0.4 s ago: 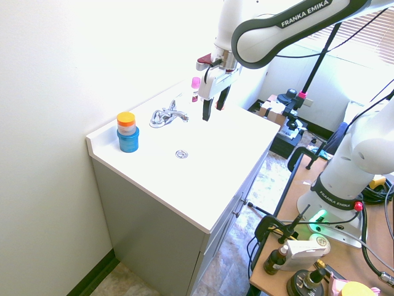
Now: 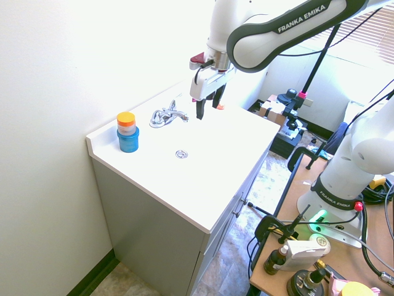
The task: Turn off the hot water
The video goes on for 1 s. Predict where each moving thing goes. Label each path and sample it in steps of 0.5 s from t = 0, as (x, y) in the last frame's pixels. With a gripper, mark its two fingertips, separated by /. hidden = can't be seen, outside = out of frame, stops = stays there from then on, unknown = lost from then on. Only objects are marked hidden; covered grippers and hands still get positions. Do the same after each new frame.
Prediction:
robot gripper: (199, 118)/(214, 107) (181, 115)/(197, 102) (168, 113)/(185, 99)

